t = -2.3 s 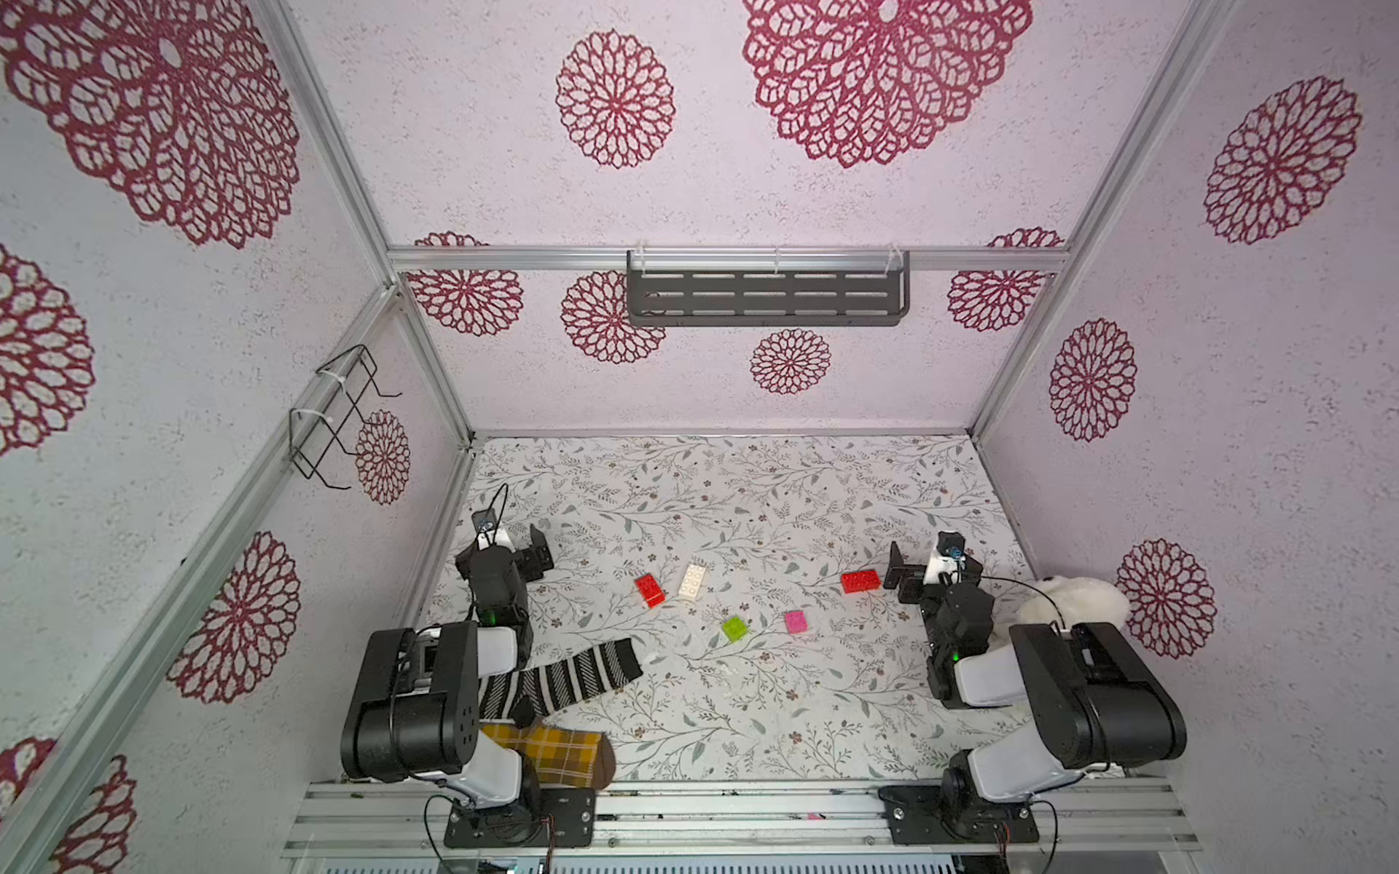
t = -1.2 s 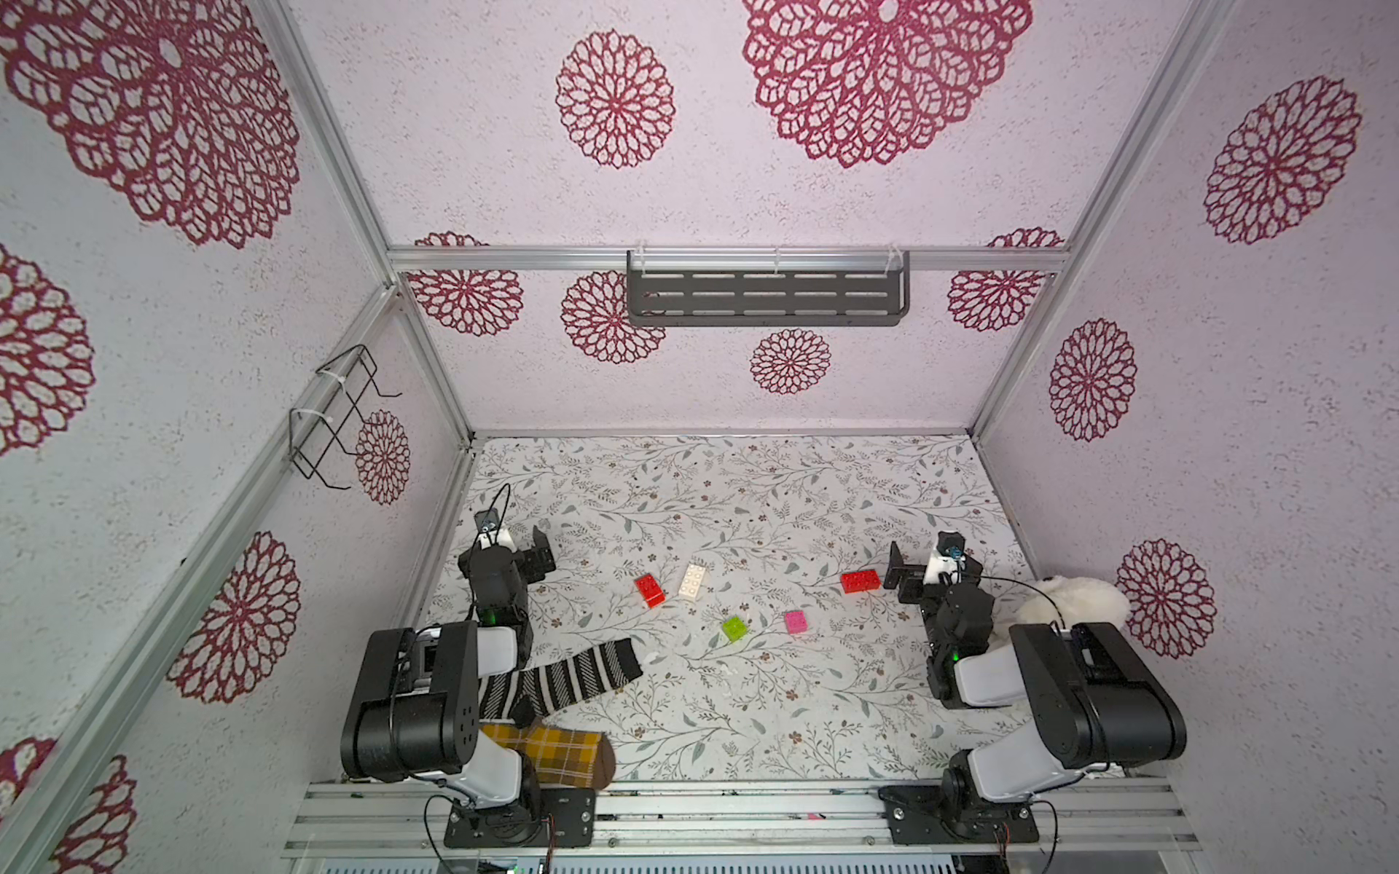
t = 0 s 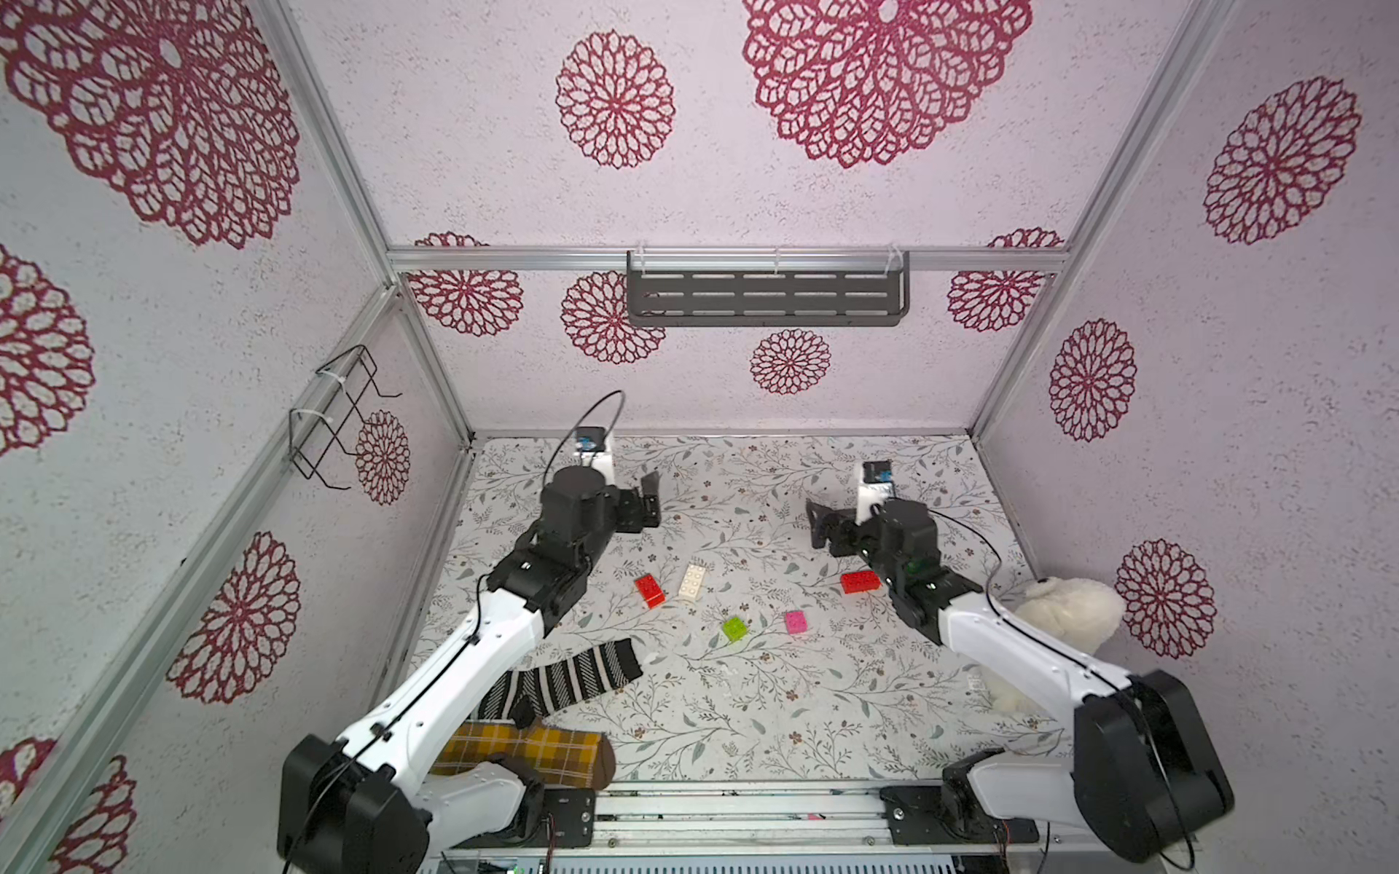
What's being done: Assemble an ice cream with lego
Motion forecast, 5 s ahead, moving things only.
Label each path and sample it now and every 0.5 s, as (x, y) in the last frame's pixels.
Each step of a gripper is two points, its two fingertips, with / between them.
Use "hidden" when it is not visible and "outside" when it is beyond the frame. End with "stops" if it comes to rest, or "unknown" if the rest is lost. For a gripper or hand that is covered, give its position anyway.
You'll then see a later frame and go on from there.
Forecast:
robot's left gripper: (598, 474)/(656, 476) (670, 544)/(720, 559) (781, 597)/(818, 626) (787, 601)/(807, 626) (786, 608)/(803, 633) (794, 620)/(800, 630) (769, 594)/(780, 608) (723, 610)/(735, 623) stops
robot's right gripper: (809, 505)/(858, 501) (807, 556)/(849, 553) (841, 558)/(871, 563) (894, 545)/(923, 561) (897, 539)/(924, 558) (895, 540)/(921, 557) (871, 543)/(894, 556) (811, 555)/(835, 559) (815, 557)/(839, 561) (828, 555)/(852, 561) (827, 555)/(850, 561)

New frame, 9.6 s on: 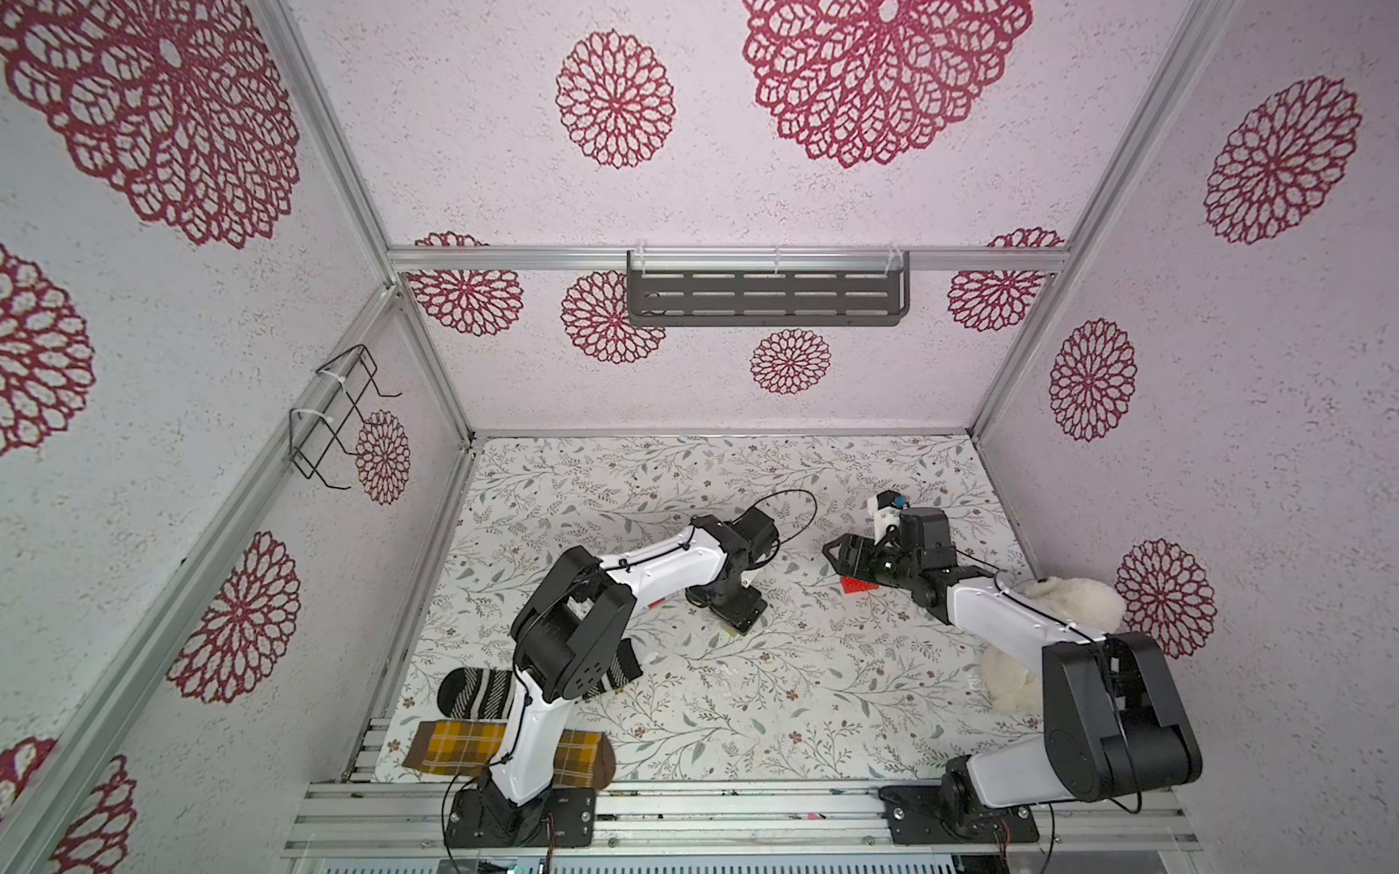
robot's left gripper: (712, 603)/(747, 627) (676, 542)/(719, 551) (674, 581)/(702, 589) (682, 582)/(698, 586) (680, 587)/(702, 593) (686, 584)/(702, 590) (733, 594)/(747, 606) (720, 615)/(734, 628) stops

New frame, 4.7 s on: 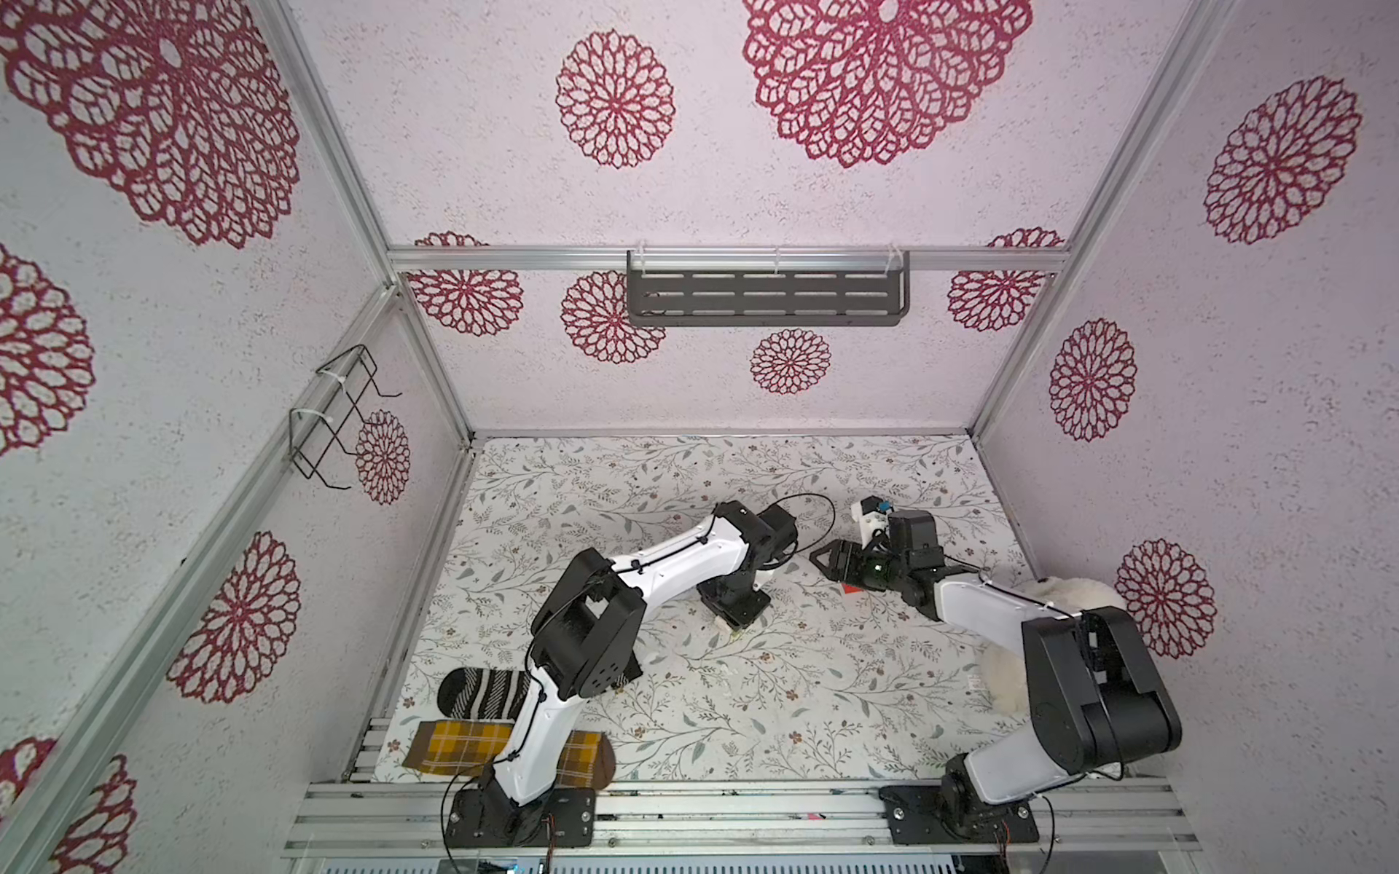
robot's right gripper: (811, 556)/(834, 563) (810, 558)/(833, 565) (788, 568)/(805, 573) (771, 597)/(780, 603) (754, 601)/(762, 610) (740, 601)/(748, 610) stops

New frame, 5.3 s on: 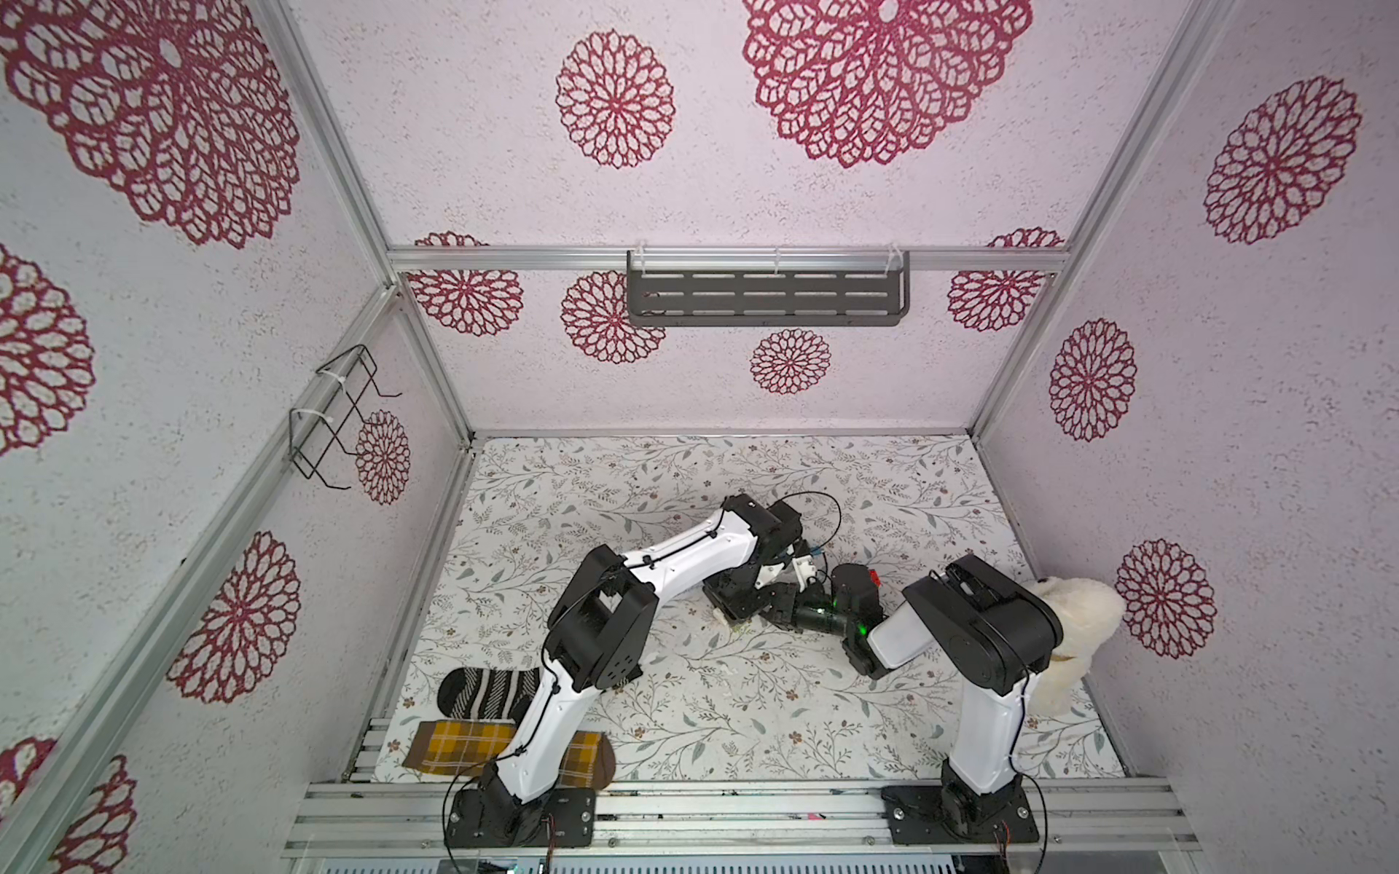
green square lego brick: hidden (737, 621) (737, 621) hidden hidden (706, 642) stops
robot's left gripper: (721, 610)/(733, 624) (721, 609)/(735, 621) (723, 608)/(738, 620) (714, 619)/(731, 633) (705, 614)/(732, 634) (712, 592)/(749, 615) (716, 583)/(757, 604) (708, 586)/(747, 610) (712, 606)/(744, 629) (704, 623)/(737, 649) (703, 629)/(728, 649)
robot's right gripper: (740, 607)/(745, 611) (741, 602)/(745, 606) (744, 603)/(748, 606) (746, 603)/(751, 607) (744, 599)/(749, 603) (745, 607)/(754, 612) (743, 612)/(756, 618) (795, 601)/(815, 608) (812, 571)/(838, 578) (809, 586)/(834, 594) (807, 584)/(830, 592)

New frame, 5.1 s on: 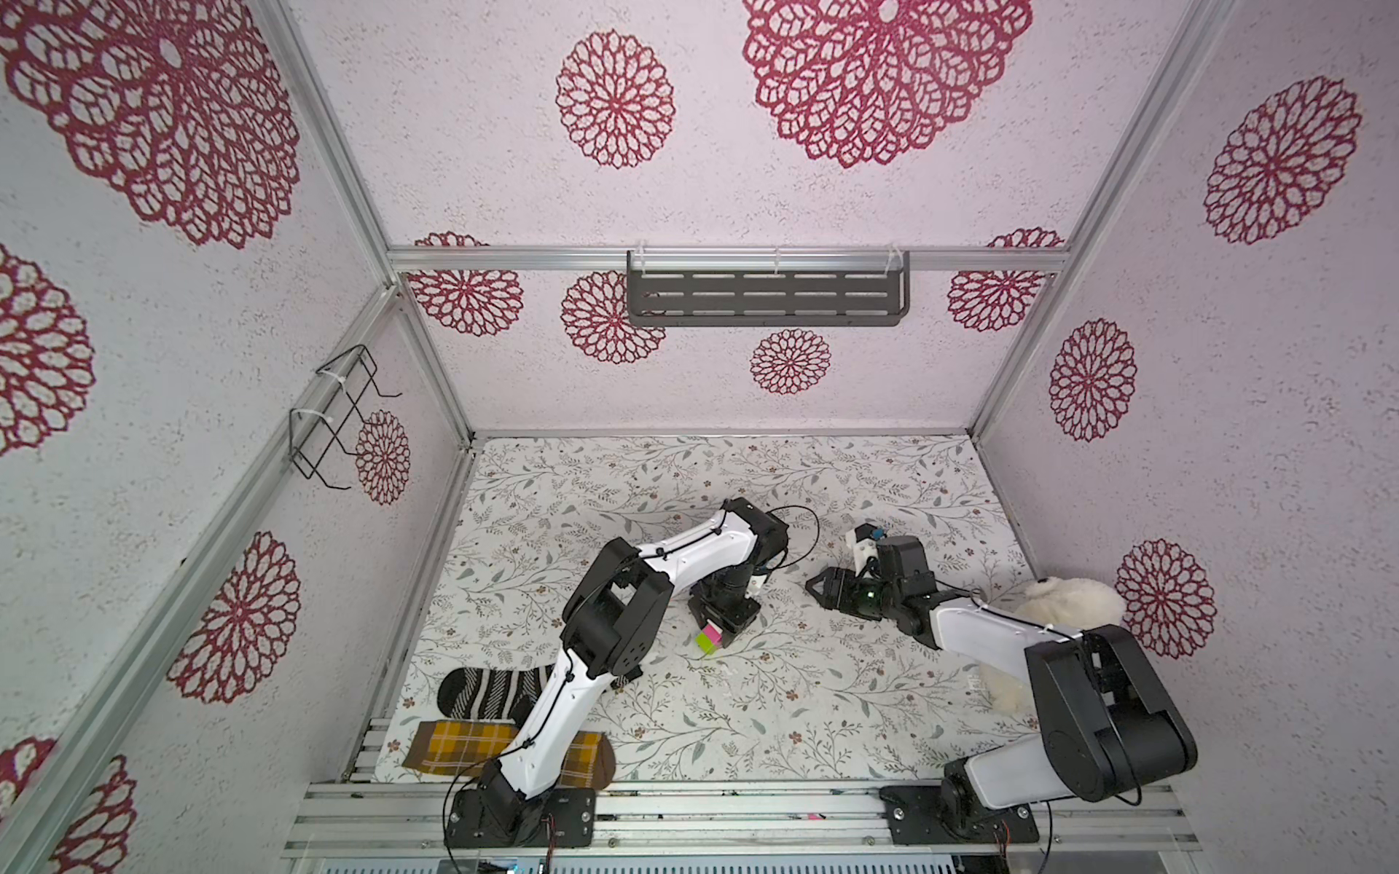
cream rectangular lego brick: (724, 623) hidden hidden hidden hidden hidden hidden hidden (754, 603) stops
red rectangular lego brick: hidden hidden hidden (859, 581) (859, 581) (859, 581) (859, 581) (859, 581) (833, 579) (789, 562) (743, 560)
robot's left gripper: (704, 630)/(726, 648) (711, 626)/(725, 638) (729, 598)/(745, 607) (746, 596)/(762, 604) (751, 596)/(769, 606) (739, 596)/(773, 616) (763, 549)/(811, 578) (739, 549)/(787, 583) (707, 563)/(760, 591) (677, 551)/(734, 568) (649, 542)/(705, 546)
robot's right gripper: (807, 585)/(830, 593) (807, 586)/(830, 593) (818, 587)/(842, 594) (829, 583)/(855, 590) (829, 579)/(856, 587) (830, 580)/(858, 587) (861, 552)/(899, 569) (848, 554)/(883, 586) (819, 562)/(852, 586) (774, 550)/(804, 563) (721, 552)/(752, 549)

